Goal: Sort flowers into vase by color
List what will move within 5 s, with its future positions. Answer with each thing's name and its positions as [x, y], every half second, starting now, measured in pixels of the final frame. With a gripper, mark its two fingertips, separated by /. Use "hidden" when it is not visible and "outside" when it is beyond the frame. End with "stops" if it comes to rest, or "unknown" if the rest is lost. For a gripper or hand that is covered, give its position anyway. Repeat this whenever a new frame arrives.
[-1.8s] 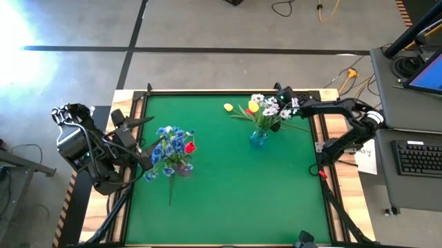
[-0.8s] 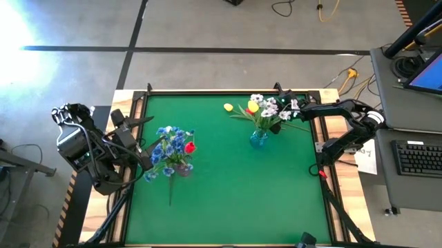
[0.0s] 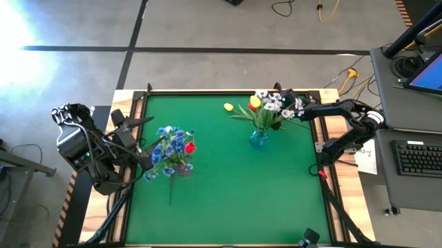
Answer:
red tulip: [258, 118] [258, 118] [258, 118] [258, 118] [260, 113] [267, 101] [276, 89] [284, 72] [286, 63] [290, 52] [286, 53]
white flower sprig: [275, 108] [275, 108] [275, 108] [274, 108] [275, 108] [274, 109] [275, 112] [267, 119] [261, 114] [258, 108] [257, 106]
robot's right gripper: [270, 112]/[272, 108] [268, 113]/[272, 106] [267, 112]/[271, 106] [267, 112]/[269, 109] [268, 109]/[268, 109] [273, 95]/[273, 94] [280, 85]/[280, 85] [286, 69]/[286, 69] [288, 62]/[288, 62] [291, 54]/[291, 54] [298, 43]/[298, 43]

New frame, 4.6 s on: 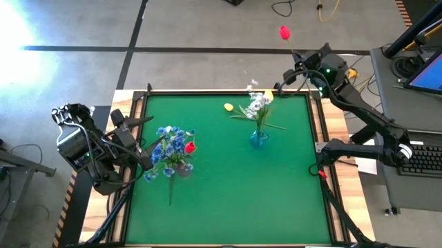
red tulip: [291, 50] [285, 54] [280, 58] [275, 74] [270, 116] [265, 146] [258, 154] [242, 161] [225, 168] [220, 170] [219, 170]
robot's left gripper: [155, 118]/[165, 135] [156, 119]/[166, 137] [162, 127]/[172, 144] [185, 156]/[190, 175] [216, 183]/[217, 204] [233, 191]/[231, 212] [231, 177]/[232, 198] [229, 160]/[232, 181] [230, 156]/[233, 177] [231, 161]/[233, 169] [232, 165]/[232, 165]
robot's right gripper: [292, 51]/[292, 51] [296, 43]/[296, 43] [284, 57]/[284, 57] [276, 80]/[276, 80] [275, 125]/[275, 125] [270, 149]/[270, 149] [263, 154]/[263, 154] [247, 162]/[247, 161] [232, 166]/[232, 165] [229, 166]/[229, 166] [229, 169]/[229, 162]

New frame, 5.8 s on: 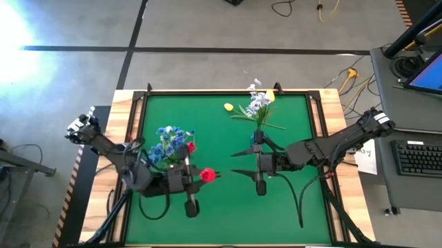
red tulip: [213, 176] [182, 165] [175, 159] [168, 154] [166, 149] [170, 142] stops
robot's left gripper: [220, 174]/[220, 174] [189, 162]/[189, 162] [180, 154]/[180, 154] [175, 154]/[175, 154] [171, 148]/[171, 148] [173, 138]/[173, 138] stops
robot's right gripper: [232, 169]/[231, 157] [232, 167]/[232, 155] [232, 166]/[232, 154] [232, 166]/[232, 154] [231, 164]/[231, 152] [230, 161]/[231, 149] stops

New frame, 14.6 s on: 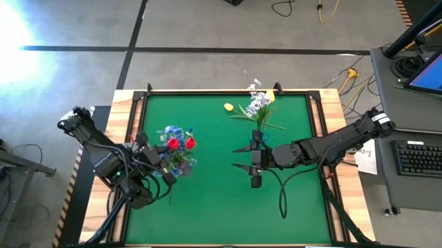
red tulip: [176, 151] [179, 153] [180, 154] [179, 154] [178, 153] [177, 152] [174, 148] [172, 145] [177, 159] [187, 179] [194, 187]
robot's left gripper: [179, 144]/[179, 144] [182, 146]/[182, 146] [183, 147]/[183, 147] [183, 147]/[183, 147] [182, 146]/[182, 146] [181, 146]/[181, 146] [180, 145]/[180, 145] [175, 137]/[175, 137] [177, 153]/[177, 153] [193, 180]/[193, 180] [197, 180]/[197, 180]
robot's right gripper: [231, 163]/[232, 153] [231, 163]/[232, 153] [231, 164]/[231, 153] [233, 170]/[233, 159] [230, 172]/[231, 161] [229, 170]/[230, 159] [228, 169]/[228, 158] [226, 166]/[227, 155] [226, 167]/[227, 155] [227, 172]/[226, 160] [227, 171]/[226, 160]

